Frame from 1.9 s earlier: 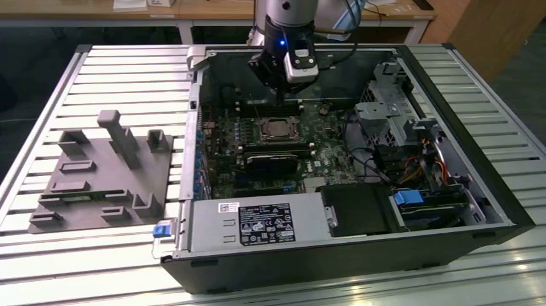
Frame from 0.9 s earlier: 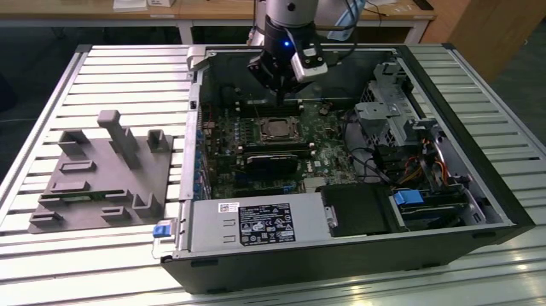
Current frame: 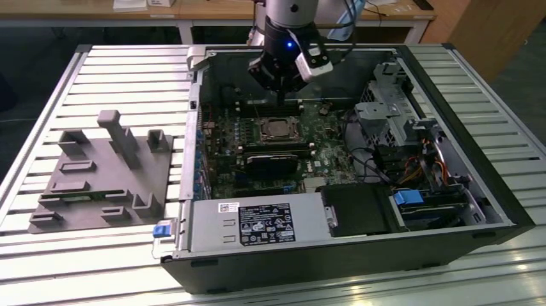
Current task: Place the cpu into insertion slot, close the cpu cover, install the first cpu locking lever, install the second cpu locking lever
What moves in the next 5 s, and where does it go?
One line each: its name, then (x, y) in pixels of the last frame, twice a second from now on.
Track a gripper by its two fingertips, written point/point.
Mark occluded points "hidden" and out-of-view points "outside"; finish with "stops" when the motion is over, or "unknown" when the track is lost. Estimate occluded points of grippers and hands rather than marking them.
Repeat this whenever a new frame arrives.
gripper: (279, 109)/(279, 109) (279, 110)/(279, 110) (277, 110)/(277, 110) (270, 110)/(270, 111) (263, 111)/(263, 111) (257, 112)/(257, 112) (253, 112)/(253, 112) (250, 112)/(250, 112) (248, 110)/(248, 110) stops

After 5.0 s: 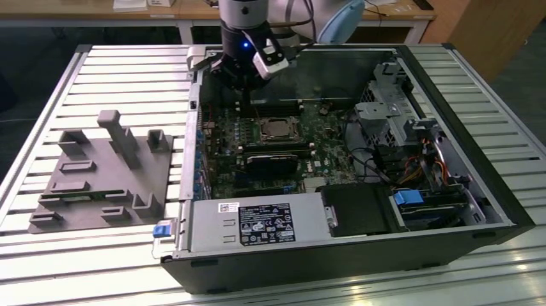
metal cpu locking lever: (256, 110) (257, 109) (259, 109) (262, 109) (265, 110) (268, 110) (270, 110) stops
gripper: (247, 107)/(247, 107) (249, 107)/(249, 107) (254, 106)/(254, 106) (263, 106)/(263, 106) (271, 106)/(271, 106) (271, 104)/(270, 104) (271, 106)/(271, 106) (273, 107)/(273, 107) (275, 109)/(275, 109) stops

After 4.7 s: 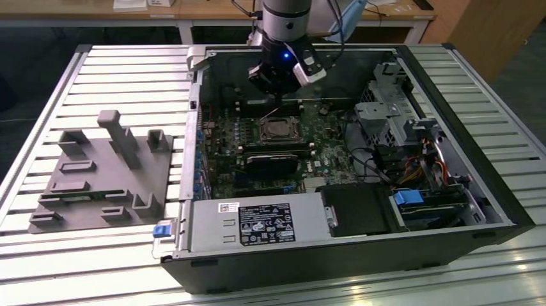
gripper: (277, 108)/(277, 108) (278, 109)/(278, 109) (280, 111)/(280, 111) (281, 112)/(281, 112) (282, 114)/(282, 114) stops

